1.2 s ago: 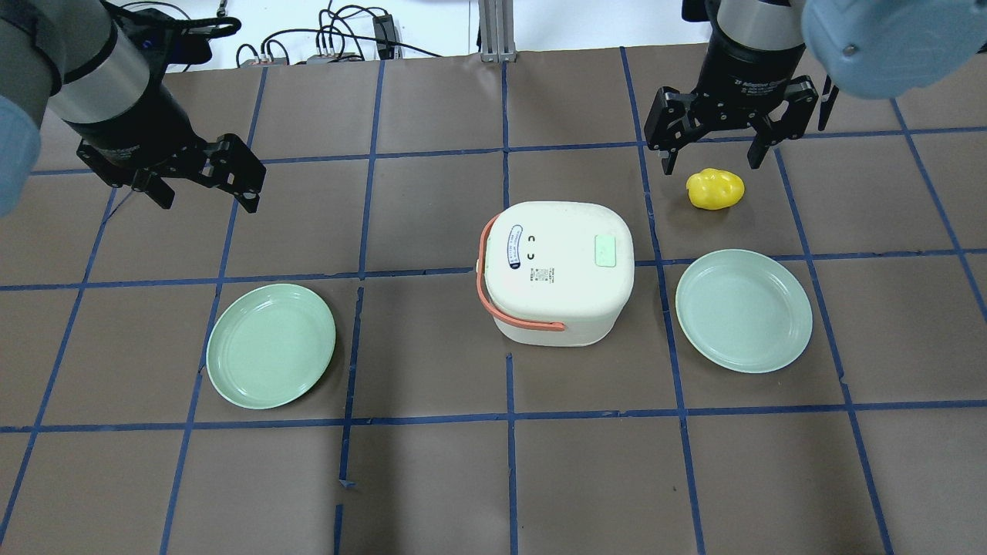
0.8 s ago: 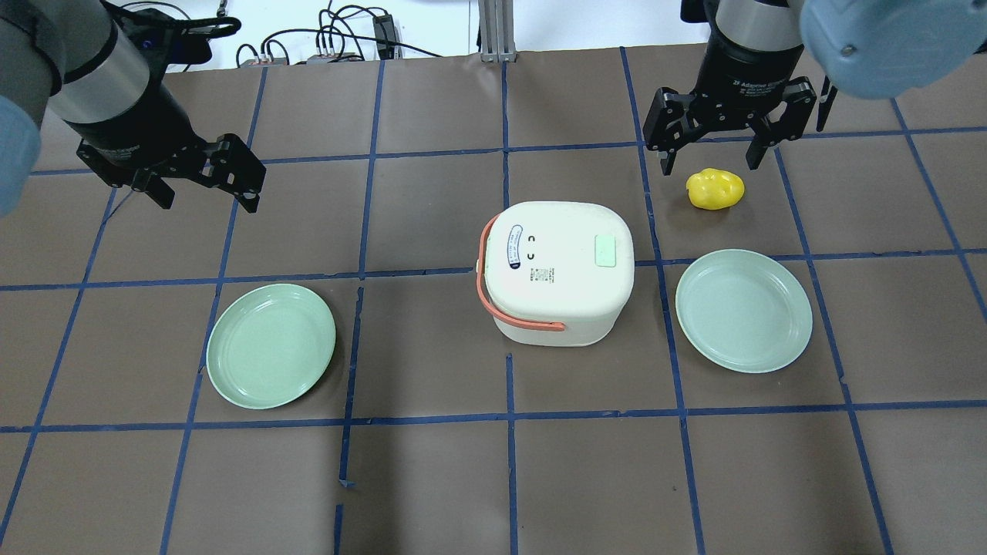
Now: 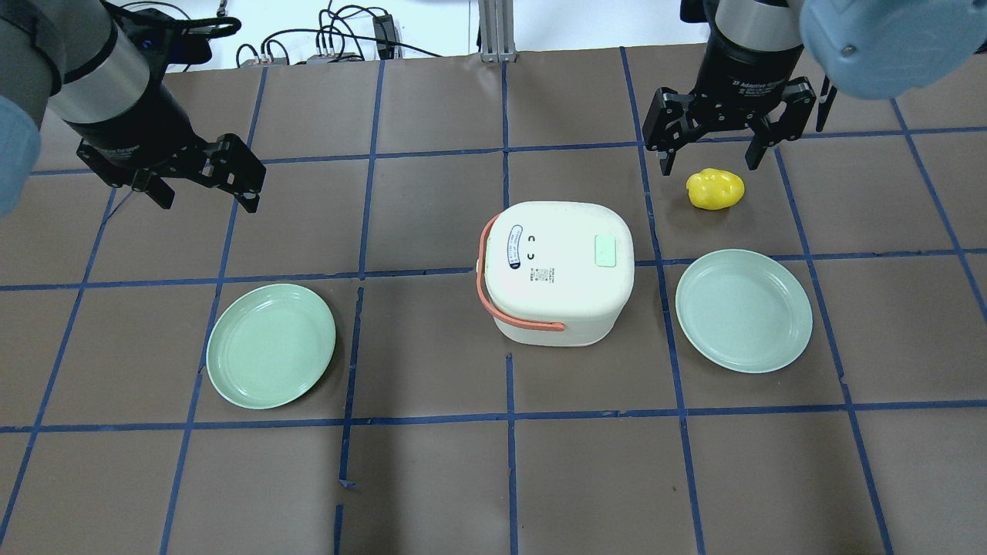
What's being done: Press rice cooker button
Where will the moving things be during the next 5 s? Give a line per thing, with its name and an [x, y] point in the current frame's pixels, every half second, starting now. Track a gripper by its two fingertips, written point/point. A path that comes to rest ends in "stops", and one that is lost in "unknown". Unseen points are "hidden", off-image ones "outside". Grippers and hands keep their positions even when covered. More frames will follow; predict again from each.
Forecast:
robot's right gripper: [667, 169]/[747, 165] [665, 169]/[745, 165] [639, 173]/[719, 172] [612, 191]/[685, 192] [616, 219]/[636, 220] [618, 232]/[623, 233] [612, 238]/[616, 238] [604, 233]/[608, 233] [599, 234]/[604, 234] [599, 240]/[605, 241] [599, 245]/[604, 245]

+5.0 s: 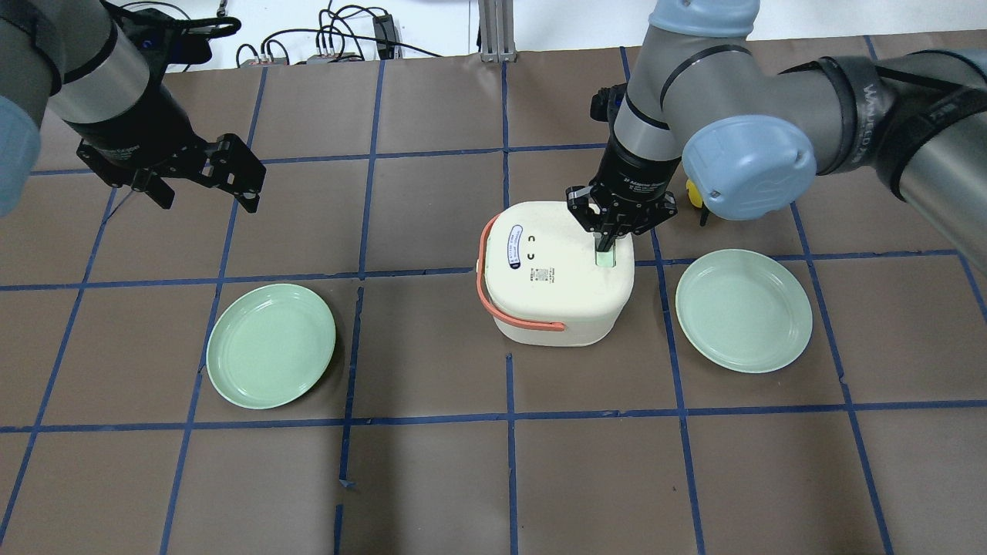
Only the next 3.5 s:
robot's right gripper: [599, 245]/[604, 245] [602, 236]/[608, 237] [616, 184]/[638, 185] [614, 144]/[687, 139] [627, 141]/[701, 136] [647, 141]/[722, 138] stops

